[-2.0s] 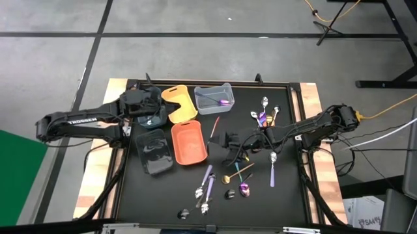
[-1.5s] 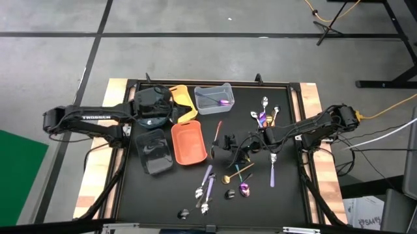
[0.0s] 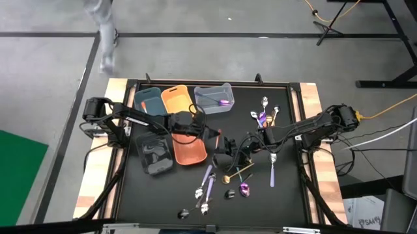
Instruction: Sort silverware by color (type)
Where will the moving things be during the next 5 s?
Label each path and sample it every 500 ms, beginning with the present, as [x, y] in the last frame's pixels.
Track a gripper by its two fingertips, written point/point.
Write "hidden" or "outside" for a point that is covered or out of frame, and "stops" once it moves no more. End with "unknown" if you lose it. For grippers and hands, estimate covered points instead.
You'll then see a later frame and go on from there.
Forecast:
red-handled spoon: [216, 148] [216, 148] [216, 149] [216, 149] [215, 150] [215, 144] [188, 113] [162, 83] [153, 98] [154, 105] [157, 108]
robot's left gripper: [219, 133]/[220, 134] [219, 137]/[220, 138] [217, 140]/[219, 140] [218, 141]/[218, 141] [217, 141]/[218, 141] [218, 133]/[218, 133] [201, 93]/[201, 93] [158, 75]/[158, 75] [152, 93]/[152, 93] [153, 98]/[153, 98] [151, 101]/[152, 101]
robot's right gripper: [215, 152]/[215, 152] [215, 152]/[215, 152] [215, 153]/[215, 153] [215, 153]/[215, 153] [215, 153]/[214, 153] [213, 142]/[211, 140] [224, 118]/[223, 115] [231, 106]/[232, 103] [233, 106]/[233, 103] [234, 111]/[234, 108] [234, 111]/[234, 108]

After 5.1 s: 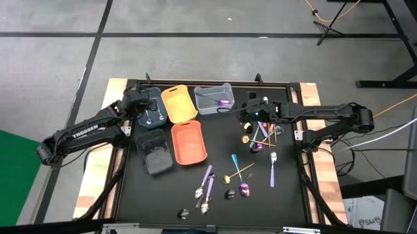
lavender-handled spoon: [260, 125] [260, 125] [260, 125] [260, 125] [260, 125] [260, 125] [260, 125] [259, 124] [258, 125] [251, 125] [240, 122]
robot's right gripper: [235, 112]/[235, 109] [254, 115]/[256, 113] [259, 121]/[262, 119] [260, 127]/[262, 126] [261, 128]/[264, 126] [260, 127]/[263, 126] [261, 129]/[263, 128] [261, 130]/[262, 129] [261, 130]/[262, 129] [255, 128]/[256, 127] [244, 126]/[245, 125]

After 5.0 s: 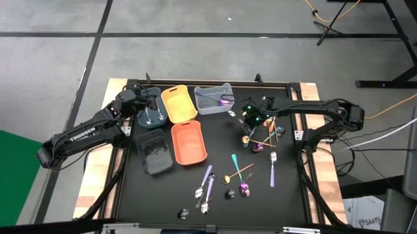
lavender-handled spoon: [240, 122] [229, 121] [221, 115] [216, 109] [213, 109] [211, 110] [212, 110] [215, 110] stops
robot's left gripper: [155, 95]/[157, 96] [162, 87]/[163, 88] [168, 96]/[169, 98] [173, 102]/[173, 105] [183, 105]/[184, 109] [191, 109]/[191, 113] [205, 111]/[206, 116] [214, 111]/[215, 117] stops
robot's right gripper: [244, 126]/[245, 125] [233, 128]/[233, 127] [222, 119]/[222, 118] [217, 112]/[217, 111] [213, 114]/[213, 113] stops

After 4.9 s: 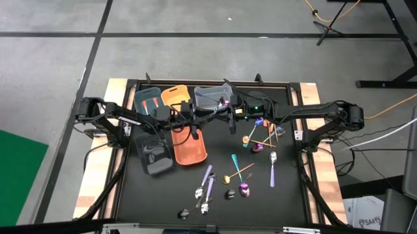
lavender-handled spoon: [216, 110] [214, 114] [211, 125] [206, 135] [200, 141] [195, 141] [195, 142] [197, 142] [197, 142] [194, 143] [190, 145]
robot's left gripper: [214, 112]/[215, 117] [214, 112]/[215, 118] [215, 125]/[215, 129] [213, 140]/[213, 142] [206, 150]/[206, 151] [200, 148]/[200, 148] [193, 149]/[193, 149] stops
robot's right gripper: [212, 115]/[212, 114] [212, 116]/[213, 115] [212, 124]/[212, 124] [206, 139]/[206, 138] [201, 144]/[201, 144] [196, 144]/[196, 143] [196, 145]/[196, 144] [197, 145]/[197, 145] stops

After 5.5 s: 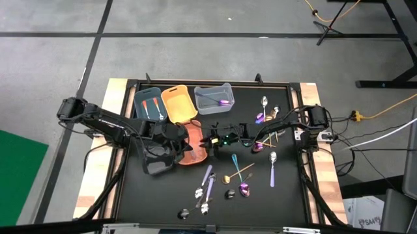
robot's left gripper: [193, 149]/[193, 149] [187, 135]/[187, 135] [173, 121]/[173, 121] stops
robot's right gripper: [199, 146]/[200, 142] [200, 144]/[200, 140] [218, 129]/[219, 125] [241, 132]/[241, 128] [247, 140]/[248, 136] [250, 141]/[251, 138] [251, 142]/[252, 138] [250, 142]/[251, 138] [250, 141]/[251, 138] [250, 140]/[250, 139] [247, 139]/[247, 139]

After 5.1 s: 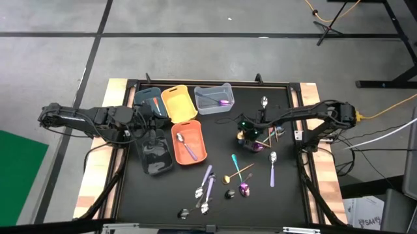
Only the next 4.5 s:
gold spoon: [253, 140] [239, 132] [225, 124] [214, 120] [203, 116] [201, 114] stops
robot's left gripper: [172, 119]/[172, 119] [172, 119]/[172, 119] [172, 119]/[172, 119] [176, 120]/[177, 121] [189, 116]/[190, 120] [196, 117]/[197, 121] [200, 113]/[201, 117] stops
robot's right gripper: [245, 138]/[245, 138] [237, 133]/[237, 133] [217, 123]/[217, 123] [205, 111]/[205, 111] [195, 111]/[195, 111] [193, 109]/[193, 109] [193, 109]/[193, 109] [193, 109]/[193, 109] [193, 109]/[193, 109] [193, 114]/[193, 109]

